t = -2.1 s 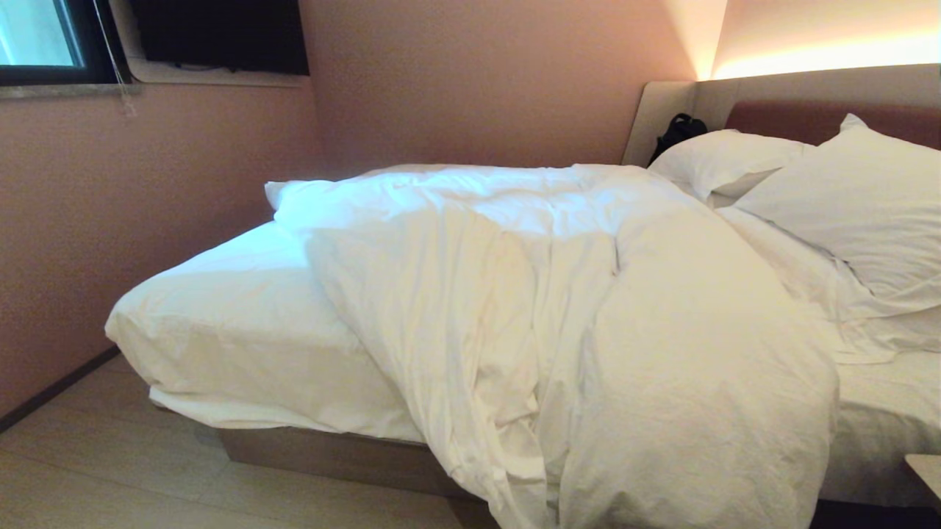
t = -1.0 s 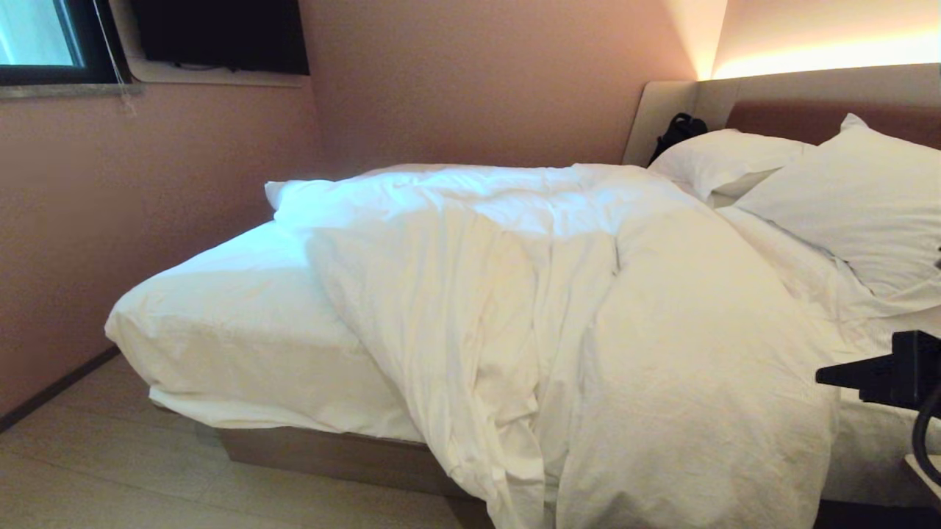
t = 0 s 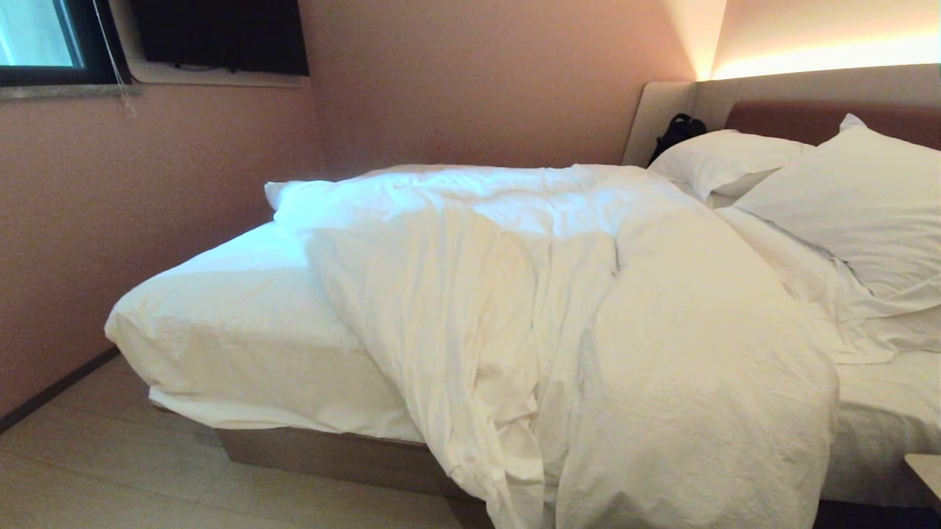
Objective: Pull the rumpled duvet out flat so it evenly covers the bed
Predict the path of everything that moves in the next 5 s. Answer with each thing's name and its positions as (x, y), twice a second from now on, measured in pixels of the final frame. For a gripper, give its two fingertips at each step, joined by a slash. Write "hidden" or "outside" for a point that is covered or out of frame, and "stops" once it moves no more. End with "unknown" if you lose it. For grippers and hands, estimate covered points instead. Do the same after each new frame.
white duvet: (591, 322) (591, 322) (591, 322) (591, 322) (591, 322) (591, 322) (591, 322) (591, 322) (591, 322) (601, 322) (643, 323)

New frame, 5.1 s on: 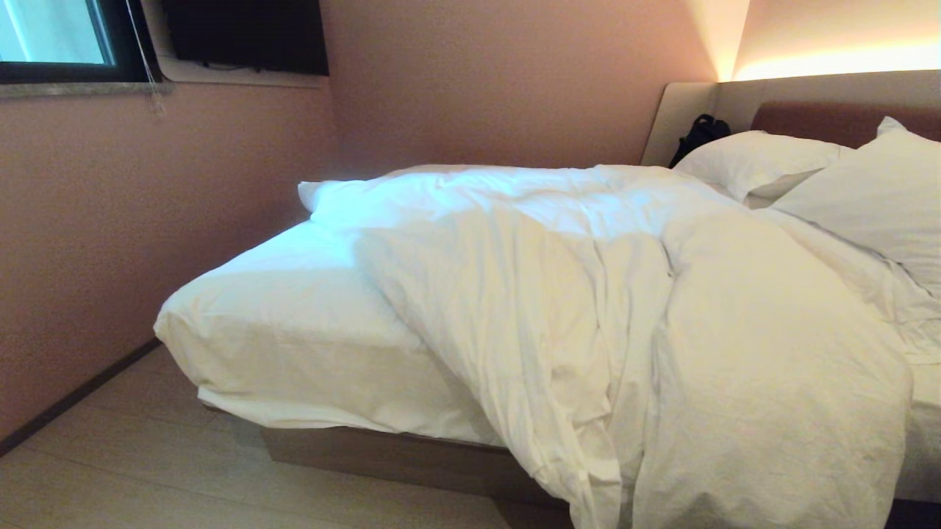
white duvet: (648, 323) (692, 322) (722, 319) (745, 314) (766, 307) (785, 300) (801, 292) (813, 287) (818, 289) (822, 294) (825, 300)

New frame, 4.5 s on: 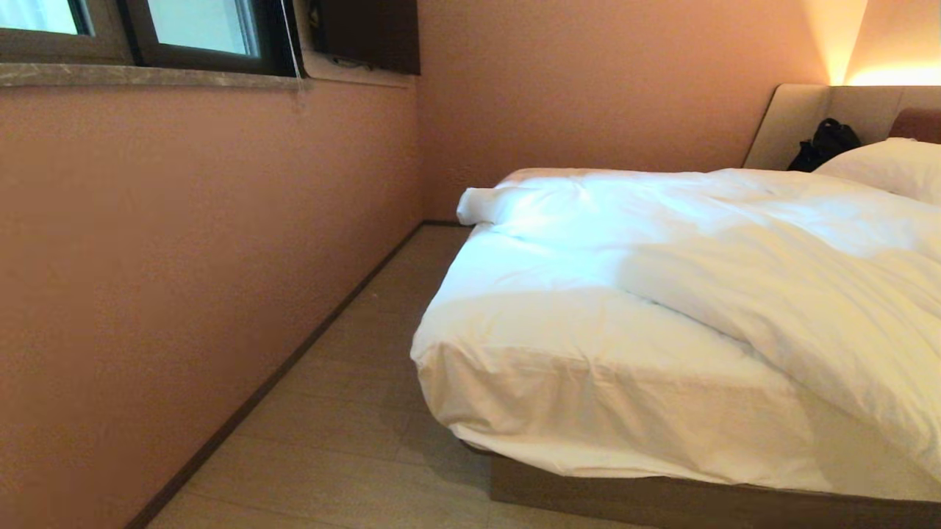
robot's right gripper: outside outside outside outside outside outside outside outside outside (845, 225)/(846, 225) (843, 249)/(843, 249)

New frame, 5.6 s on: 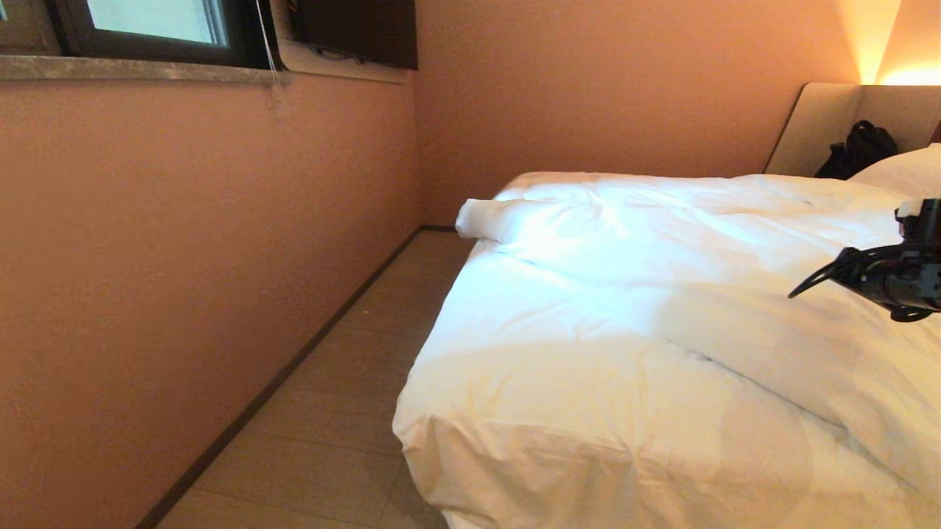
robot's right gripper: (828, 262)/(855, 275) (816, 273)/(865, 297) (805, 296)/(859, 324) (801, 317)/(846, 340) (824, 327)/(825, 328) (835, 306)/(835, 306) (847, 266)/(848, 266) (894, 269)/(894, 269) (934, 280)/(934, 280) outside outside

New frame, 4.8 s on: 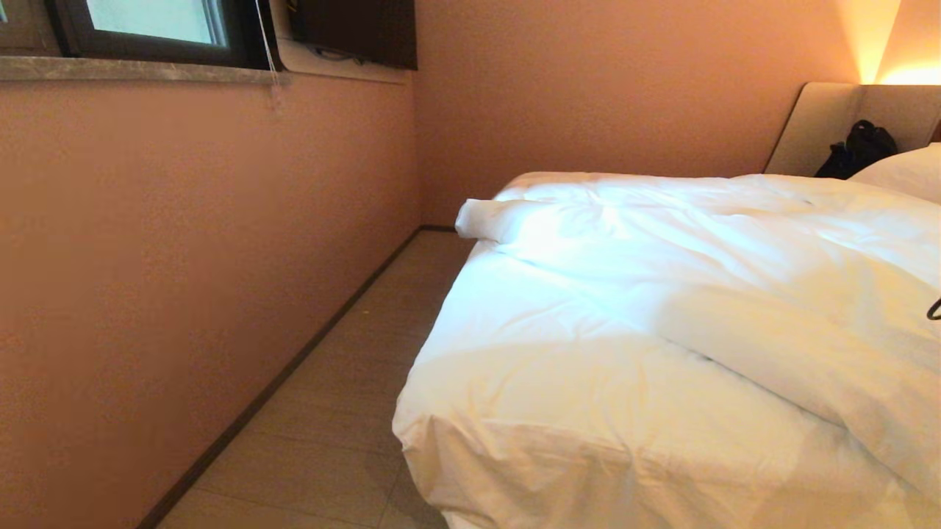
robot's right gripper: outside outside outside outside outside outside outside (907, 351)/outside (879, 338)/(928, 379) (867, 327)/(888, 348) (879, 312)/(880, 313)

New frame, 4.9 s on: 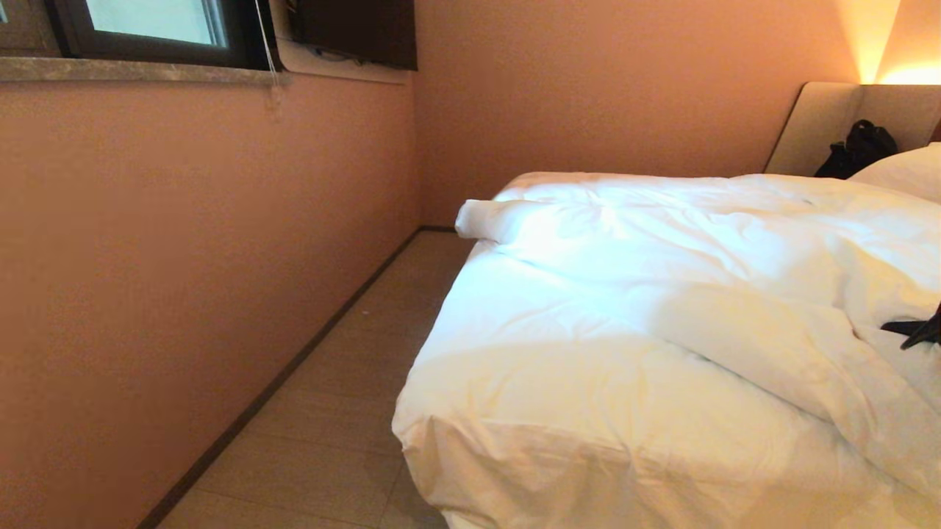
white duvet: (823, 303) (812, 298) (804, 297) (804, 302) (807, 304) stops
robot's right gripper: (880, 316)/(881, 317) (821, 285)/(822, 286) (758, 328)/(759, 328) (753, 352)/(759, 346) (757, 357)/(779, 335) (836, 301)/(880, 281) (895, 274)/outside (916, 255)/outside (879, 224)/outside (875, 233)/(913, 257) (897, 248)/(898, 248)

